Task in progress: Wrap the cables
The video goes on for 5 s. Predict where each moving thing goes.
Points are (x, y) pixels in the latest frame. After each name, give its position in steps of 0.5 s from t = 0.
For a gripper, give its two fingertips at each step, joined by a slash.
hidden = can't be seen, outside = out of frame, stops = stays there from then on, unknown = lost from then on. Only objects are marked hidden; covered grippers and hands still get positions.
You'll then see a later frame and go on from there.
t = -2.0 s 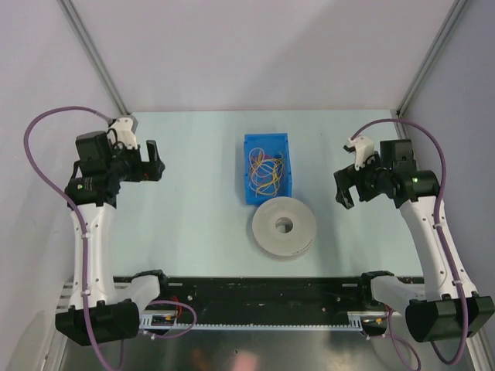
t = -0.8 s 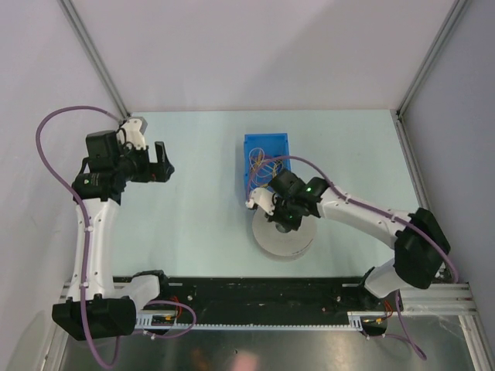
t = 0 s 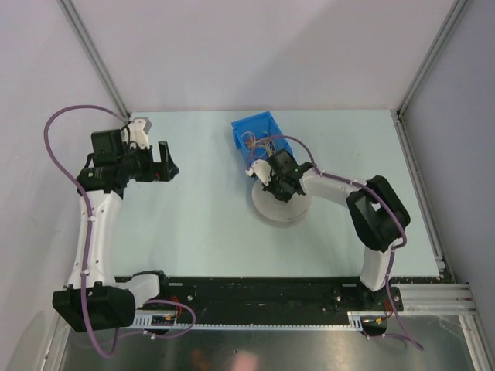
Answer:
white cable spool: (281, 196) (266, 213) stops
thin yellow cable: (261, 150) (261, 150) (261, 150) (261, 150) (261, 150) (261, 150) (261, 146) (261, 123) (256, 84) (240, 50) (238, 46)
robot's left gripper: (152, 169)/(178, 170) (153, 170)/(178, 171) (160, 159)/(185, 164) (230, 114)/(249, 128) (263, 121)/(266, 143) (262, 137)/(261, 148) (262, 133)/(262, 133) (261, 88)/(261, 88) (246, 49)/(246, 49) outside outside
robot's right gripper: (280, 196)/(280, 196) (266, 215)/(266, 215) (275, 184)/(276, 183) (305, 146)/(318, 141) (312, 143)/(328, 137) (316, 133)/(335, 127) (308, 124)/(324, 120) (266, 127)/(280, 111) (249, 128)/(264, 112) (254, 122)/(265, 111) (251, 126)/(266, 112)

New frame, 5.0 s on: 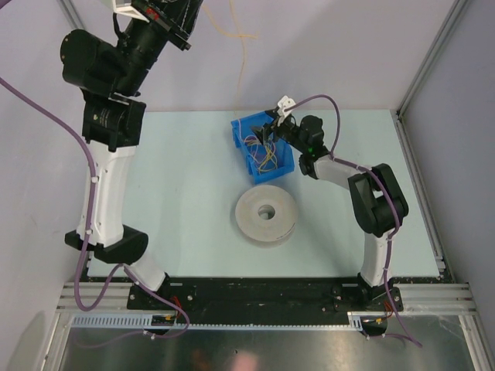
thin yellow cable: (238, 46) (229, 41) (226, 41) (226, 61) (244, 115) (245, 145) (252, 139) (251, 140) (263, 128) (306, 168) (320, 217)
robot's left gripper: outside outside outside (194, 9)/(194, 9) (219, 79)/(219, 79) (226, 123)/(226, 123) (225, 130)/(225, 130) (225, 133)/(225, 133) (217, 114)/(217, 114) (245, 139)/(245, 139) (302, 183)/(302, 183)
robot's right gripper: (251, 126)/(266, 112) (272, 132)/(283, 111) (254, 153)/(258, 144) (272, 138)/(272, 138) (288, 107)/(288, 107) (284, 123)/(284, 123) (313, 117)/(313, 117) (295, 144)/(295, 144) (345, 121)/(345, 121) (387, 153)/(387, 153) (353, 198)/(369, 178)

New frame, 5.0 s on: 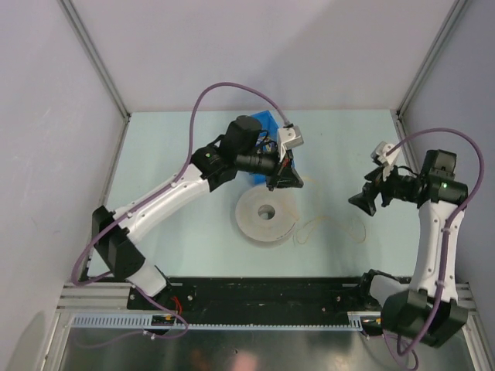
thin yellow cable: (320, 218) (323, 216) (322, 216) (333, 205) (363, 176) (361, 174) (302, 201) (305, 192) (307, 191) (301, 192) (297, 196)
robot's left gripper: (303, 185)/(303, 185) (307, 182)/(307, 182) (307, 183)/(307, 183) (305, 182)/(305, 182) (333, 151)/(333, 151) (306, 141)/(318, 159) (261, 166)/(265, 184) (282, 202)/(285, 207) (286, 208)/(288, 211) (283, 203)/(283, 203) (282, 193)/(282, 193)
robot's right gripper: (349, 199)/(364, 178) (354, 202)/(365, 188) (360, 215)/(367, 206) (357, 212)/(357, 212) (405, 174)/(405, 174) (403, 124)/(403, 124) (299, 185)/(299, 185) (287, 201)/(287, 201) (285, 202)/(285, 202) (302, 194)/(304, 179) (296, 197)/(299, 180)

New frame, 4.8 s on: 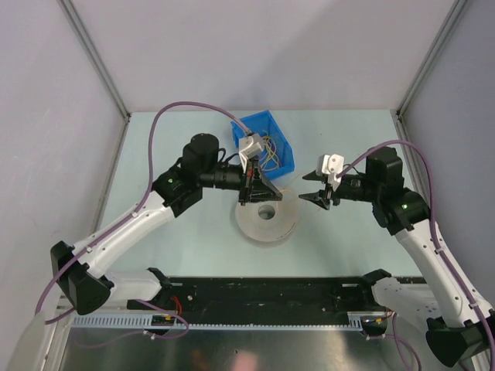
white cable spool: (266, 213) (266, 213) (266, 213) (266, 213) (266, 213) (266, 213) (266, 213) (266, 213) (269, 213) (266, 219) (262, 225)
thin yellow cable: (297, 193) (295, 201) (298, 202) (301, 202) (302, 201) (302, 200) (314, 187) (324, 183) (336, 183) (336, 182) (331, 182)
robot's left gripper: (282, 197)/(282, 197) (280, 183)/(280, 183) (277, 168)/(277, 168) (275, 163)/(275, 163) (275, 163)/(275, 163) (273, 160)/(274, 161) (237, 164)/(252, 173) (231, 214)/(245, 213) (247, 215)/(251, 213) (248, 212)/(248, 212) (244, 234)/(244, 234)
robot's right gripper: (299, 195)/(302, 178) (291, 201)/(293, 183) (266, 202)/(270, 179) (266, 186)/(275, 165) (268, 176)/(274, 163) (271, 169)/(271, 169) (314, 152)/(314, 152) (357, 144)/(357, 144) (392, 135)/(392, 135) (390, 133)/(390, 133) (346, 161)/(346, 161)

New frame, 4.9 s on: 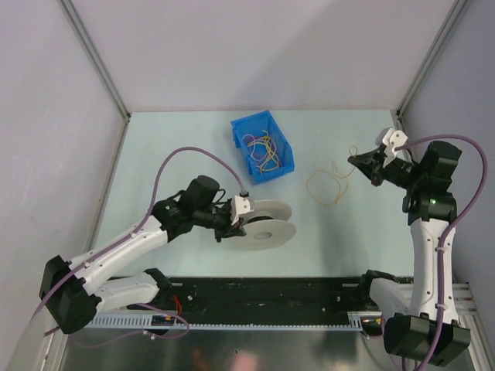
thin yellow cable: (332, 182) (324, 184) (316, 187) (309, 189) (305, 190) (307, 190) (309, 190) (309, 192) (309, 199) stops
robot's left gripper: (246, 233)/(246, 233) (241, 224)/(241, 241) (218, 180)/(225, 203) (234, 186)/(236, 206) (251, 206)/(251, 213) (254, 204)/(254, 216) (258, 206)/(258, 212) (258, 205)/(258, 205) (257, 208)/(257, 208) stops
robot's right gripper: (349, 157)/(349, 157) (312, 189)/(312, 189) (285, 207)/(285, 207) (273, 211)/(273, 211) (267, 211)/(267, 211) (263, 210)/(263, 210) (263, 210)/(263, 210) (269, 213)/(271, 206) (275, 208)/(279, 192) (260, 216)/(261, 209) (259, 211)/(259, 211)

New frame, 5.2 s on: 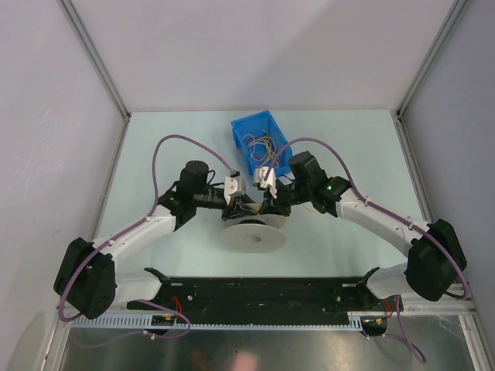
white cable spool: (253, 228) (254, 227) (250, 222) (249, 216) (248, 208) (245, 200) (242, 192) (245, 177) (247, 143) (244, 124) (231, 110)
thin yellow cable: (307, 202) (307, 202) (311, 201) (306, 201) (300, 201) (299, 200) (299, 200) (299, 194) (293, 176) (286, 166) (270, 174)
robot's left gripper: (258, 207)/(258, 213) (260, 210)/(260, 210) (254, 204)/(254, 204) (253, 207)/(253, 207) (250, 198)/(250, 198) (249, 188)/(249, 188) (244, 174)/(244, 174) (243, 164)/(243, 164) (236, 116)/(236, 116) (225, 100)/(225, 100) (208, 92)/(208, 92)
robot's right gripper: (260, 211)/(260, 211) (260, 210)/(260, 209) (288, 200)/(294, 182) (295, 207)/(299, 189) (295, 212)/(298, 193) (281, 194)/(282, 186) (296, 195)/(296, 195) (297, 191)/(297, 191) (287, 193)/(296, 170) (278, 181)/(287, 168) (271, 187)/(271, 187)

